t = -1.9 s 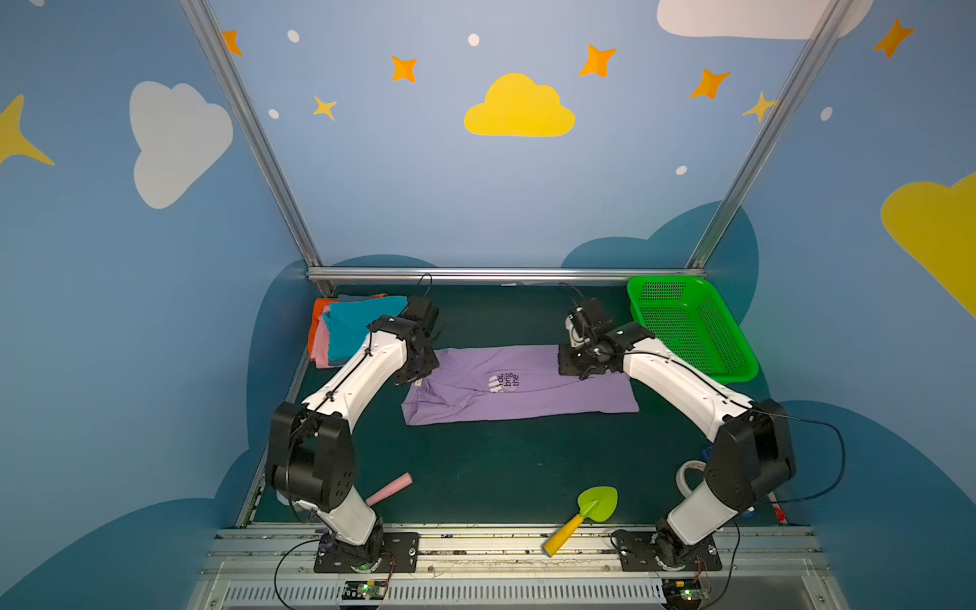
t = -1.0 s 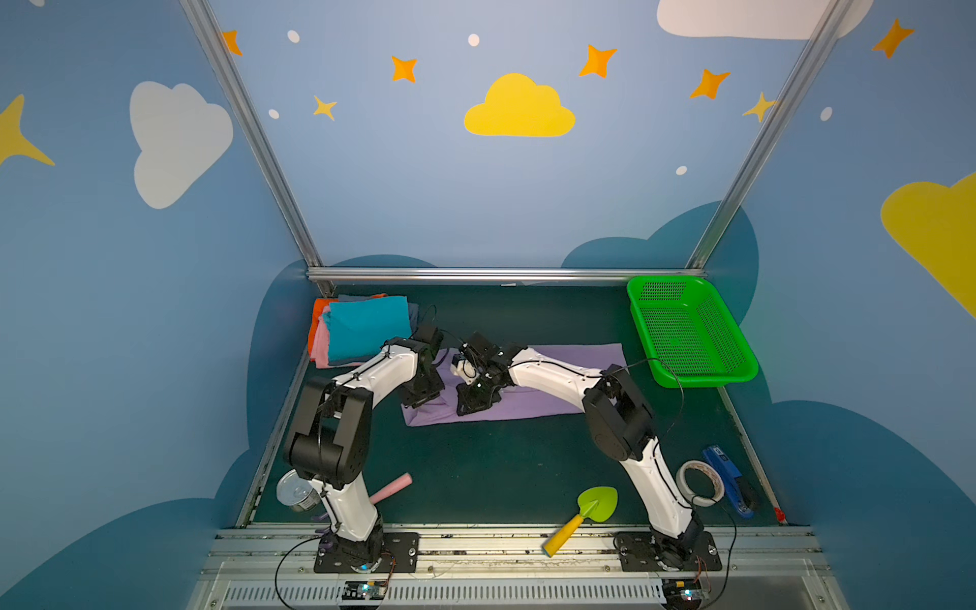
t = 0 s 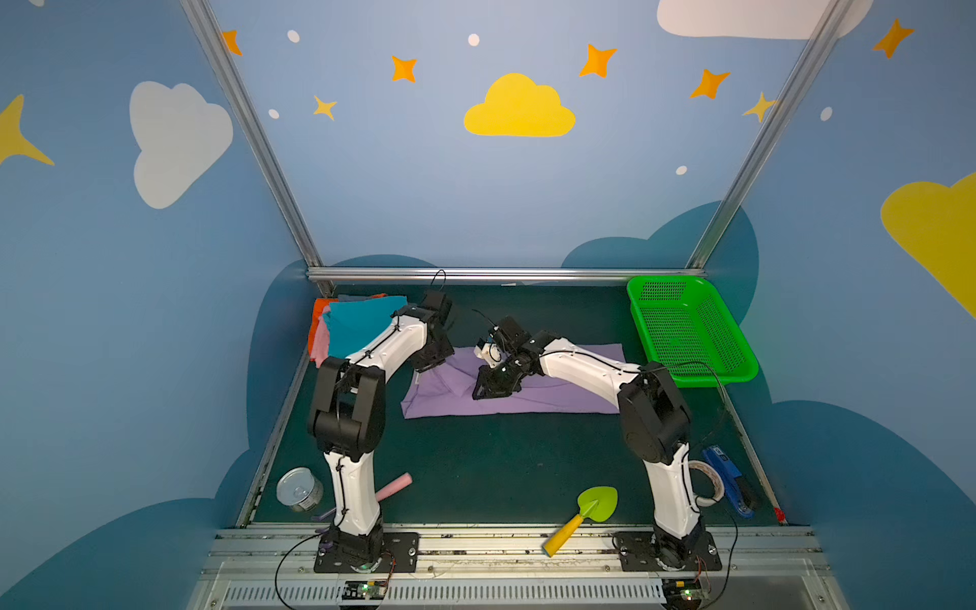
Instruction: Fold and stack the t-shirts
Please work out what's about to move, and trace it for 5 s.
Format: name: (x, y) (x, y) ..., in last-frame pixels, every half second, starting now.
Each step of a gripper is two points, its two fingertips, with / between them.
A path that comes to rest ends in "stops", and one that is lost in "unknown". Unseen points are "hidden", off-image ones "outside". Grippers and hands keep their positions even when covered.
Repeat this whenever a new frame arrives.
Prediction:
purple t-shirt: (518, 381) (518, 381) (518, 381) (518, 381) (518, 381) (523, 388) (525, 404) stops
left gripper: (418, 372)/(427, 371) (407, 387)/(416, 386) (397, 408)/(407, 409) (403, 406)/(412, 406) (428, 394)/(439, 393) (452, 378)/(463, 377) (485, 354)/(495, 354) (481, 328)/(491, 327) (473, 331)/(483, 330) (476, 342)/(487, 342) (470, 337)/(480, 336)
right gripper: (474, 398)/(474, 390) (466, 399)/(466, 391) (461, 390)/(461, 383) (510, 361)/(509, 353) (546, 382)/(544, 374) (555, 416)/(551, 408) (511, 433)/(508, 425) (501, 421)/(497, 411) (543, 436)/(538, 424) (559, 460)/(554, 449) (543, 466)/(539, 457)

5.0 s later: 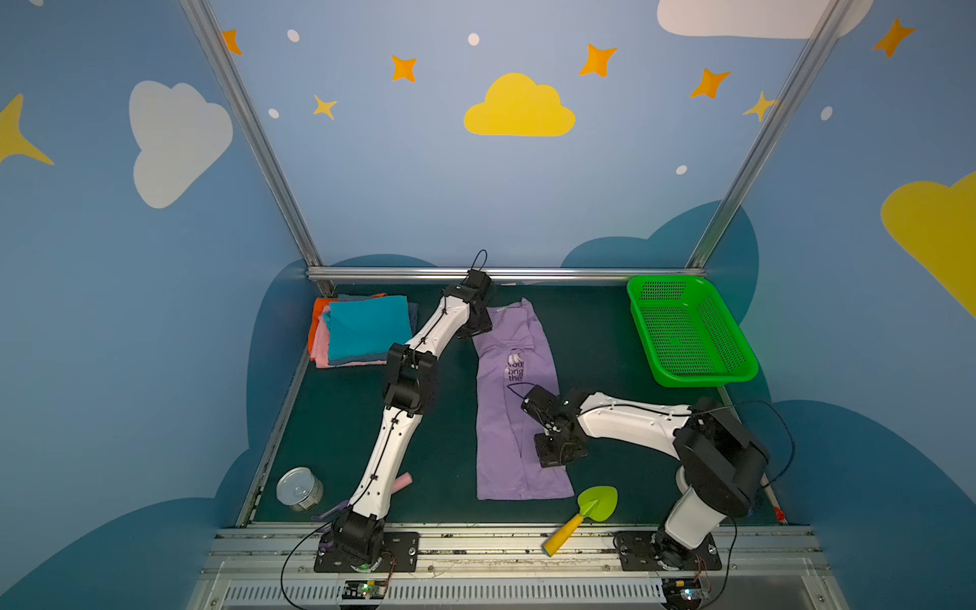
purple t-shirt: (518, 407) (517, 407) (514, 406) (513, 404) (512, 403) (511, 403) (511, 403) (511, 402) (509, 390) (506, 371) (504, 362)
left gripper: (468, 335)/(479, 334) (454, 328)/(465, 326) (465, 332)/(476, 331) (454, 321)/(465, 319) (446, 322)/(458, 321) (453, 417)/(465, 414) (463, 474)/(474, 469) (475, 491)/(483, 486) (475, 465)/(480, 462) (468, 411)/(473, 408) (470, 373)/(475, 370)
right gripper: (541, 465)/(538, 456) (537, 464)/(532, 454) (529, 459)/(526, 450) (535, 464)/(532, 455) (541, 455)/(536, 444) (556, 475)/(552, 464) (562, 489)/(559, 479) (563, 493)/(560, 485) (557, 463)/(555, 457) (548, 404)/(546, 400) (544, 368)/(542, 364)

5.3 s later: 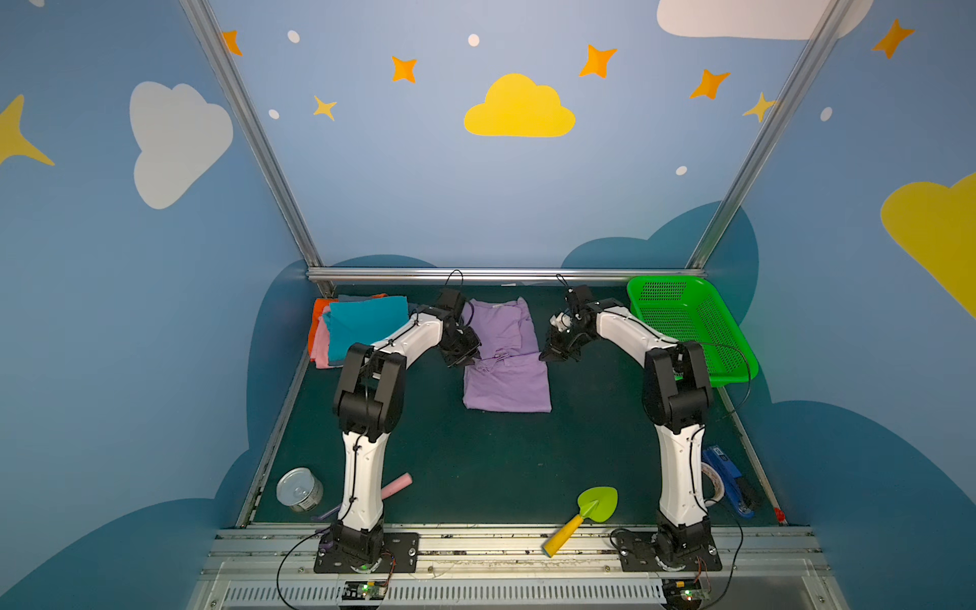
left gripper: (471, 361)/(476, 358) (468, 363)/(479, 357) (481, 365)/(496, 361) (482, 354)/(497, 351) (469, 348)/(484, 345) (460, 397)/(473, 391) (452, 417)/(465, 409) (440, 421)/(455, 409) (459, 419)/(472, 409) (467, 418)/(475, 412) (464, 424)/(469, 419)
right gripper: (543, 358)/(541, 354) (549, 358)/(546, 352) (544, 362)/(541, 356) (528, 357)/(525, 351) (529, 346)/(526, 340) (534, 379)/(530, 372) (547, 411)/(544, 403) (571, 400)/(568, 390) (556, 407)/(551, 399) (544, 413)/(541, 407) (545, 414)/(543, 410)

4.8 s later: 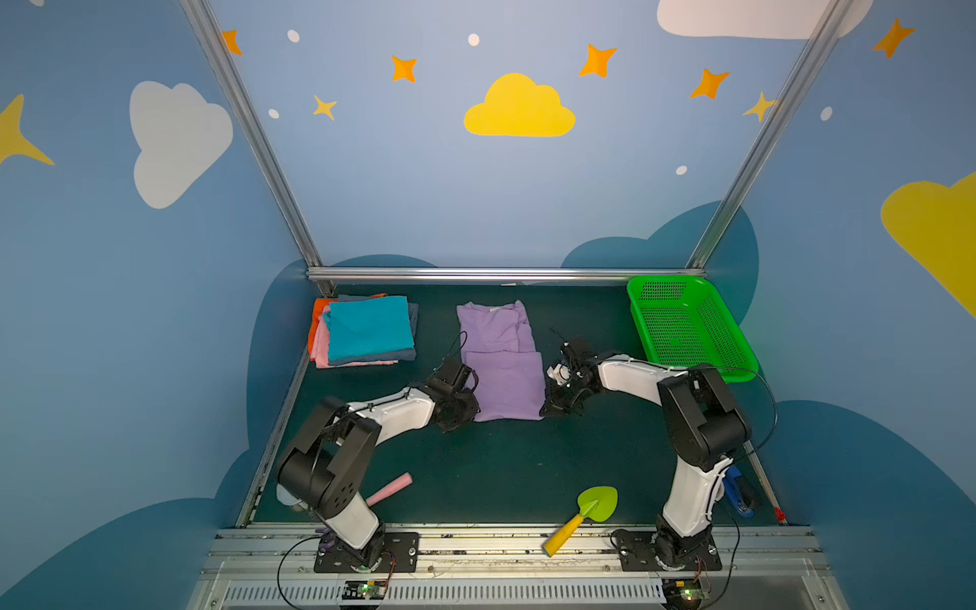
purple t-shirt: (500, 361) (496, 383) (494, 385) (492, 383) (496, 374) (496, 372) (496, 372) stops
left gripper: (470, 419)/(476, 415) (454, 431)/(459, 426) (451, 405)/(456, 400) (451, 366)/(456, 363) (453, 354)/(458, 349) (434, 339)/(444, 328) (458, 354)/(468, 343) (456, 350)/(464, 343) (448, 343)/(458, 333) (448, 364)/(459, 352) (449, 382)/(460, 370)
right gripper: (543, 415)/(541, 410) (548, 414)/(546, 409) (544, 390)/(543, 386) (534, 362)/(533, 358) (529, 345)/(528, 340) (541, 333)/(537, 327) (521, 352)/(516, 347) (517, 342)/(513, 338) (512, 337)/(508, 333) (509, 358)/(504, 354) (508, 376)/(503, 371)

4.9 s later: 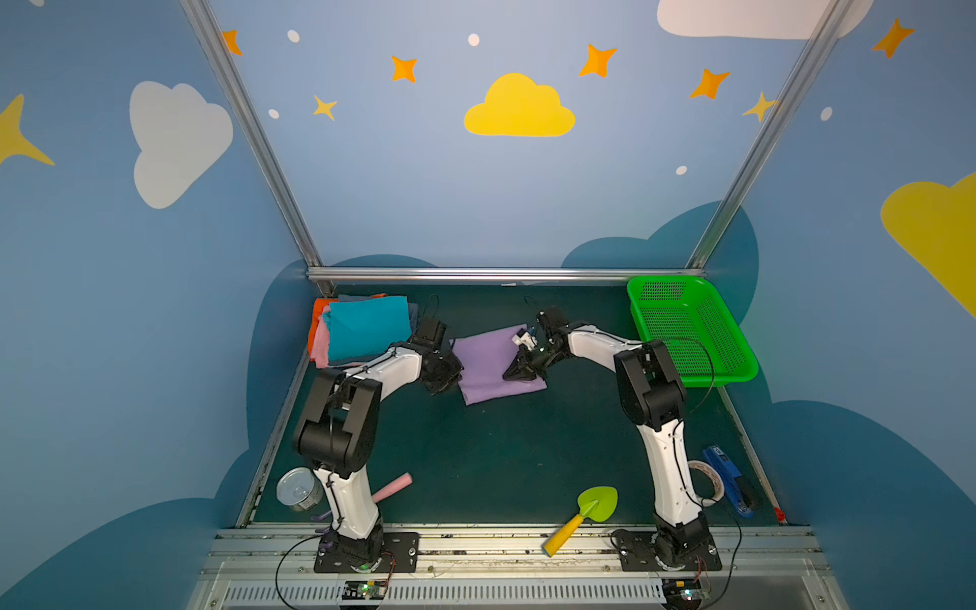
purple t-shirt: (497, 364) (497, 364) (499, 363) (471, 349) (423, 326) (398, 317) (388, 320) (377, 324) stops
left gripper: (450, 386)/(461, 374) (450, 377)/(460, 365) (457, 369)/(464, 361) (436, 339)/(440, 333) (402, 300)/(407, 294) (376, 287)/(380, 281) (357, 294)/(361, 288) (340, 303)/(345, 297) (333, 309)/(337, 303) (337, 323)/(344, 315) (355, 355)/(366, 343)
right gripper: (506, 380)/(502, 375) (514, 370)/(509, 365) (519, 375)/(514, 370) (524, 380)/(519, 375) (526, 383)/(522, 379) (527, 383)/(523, 379) (528, 384)/(523, 380) (528, 387)/(523, 382) (529, 387)/(525, 383) (546, 379)/(541, 372) (584, 371)/(578, 355)

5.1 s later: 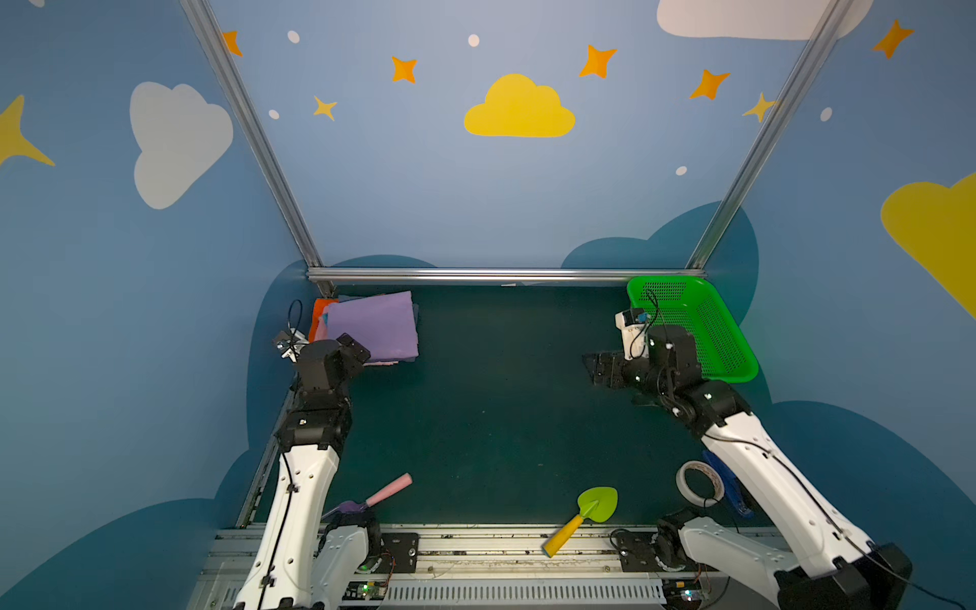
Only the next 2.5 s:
left gripper: (357, 364)/(369, 354) (372, 399)/(384, 388) (380, 392)/(392, 383) (392, 399)/(403, 388) stops
right gripper: (590, 380)/(584, 360) (613, 405)/(608, 387) (609, 396)/(607, 377) (609, 382)/(609, 363) (613, 387)/(613, 368) (616, 392)/(615, 374)

